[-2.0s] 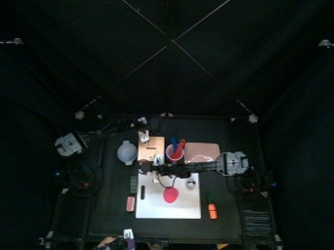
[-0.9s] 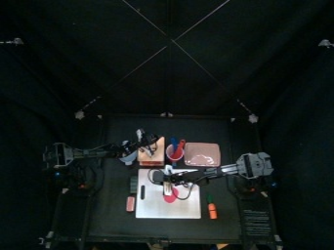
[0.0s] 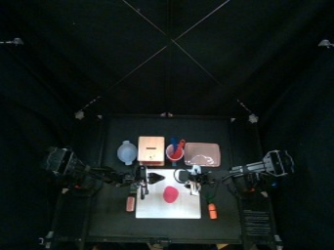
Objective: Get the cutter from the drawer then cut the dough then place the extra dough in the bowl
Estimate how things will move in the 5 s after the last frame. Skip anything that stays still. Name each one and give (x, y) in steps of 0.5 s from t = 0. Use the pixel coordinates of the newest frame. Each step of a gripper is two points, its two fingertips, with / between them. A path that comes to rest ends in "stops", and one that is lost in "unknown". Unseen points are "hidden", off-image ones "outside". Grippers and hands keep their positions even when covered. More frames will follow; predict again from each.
small metal cutter: (190, 184) (190, 184) (183, 187) (175, 189) (171, 192) stops
left gripper: (165, 177)/(165, 178) (165, 182)/(165, 184) (162, 181)/(162, 183) (159, 180)/(159, 182) (158, 179)/(158, 181) (158, 179)/(158, 180) (159, 178)/(159, 180) (162, 181)/(162, 183) (166, 185)/(166, 190) (167, 187)/(167, 194) (167, 188)/(167, 194)
right gripper: (188, 179)/(188, 189) (190, 181)/(190, 186) (182, 184)/(182, 189) (175, 187)/(175, 192) (171, 189)/(171, 194) (171, 189)/(171, 195) (171, 188)/(172, 196) (174, 187)/(176, 196) stops

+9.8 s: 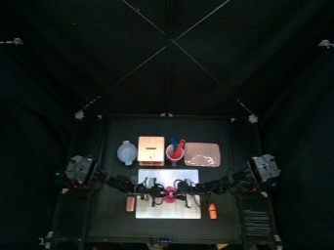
left gripper: (169, 192)/(168, 195) (169, 192)/(168, 195) (169, 192)/(168, 195) (169, 193)/(168, 196) (169, 194)/(169, 198) (166, 192)/(165, 200) (165, 191)/(163, 200) (162, 190)/(161, 197) (162, 191)/(161, 196) (164, 193)/(163, 197) (165, 194)/(164, 197)

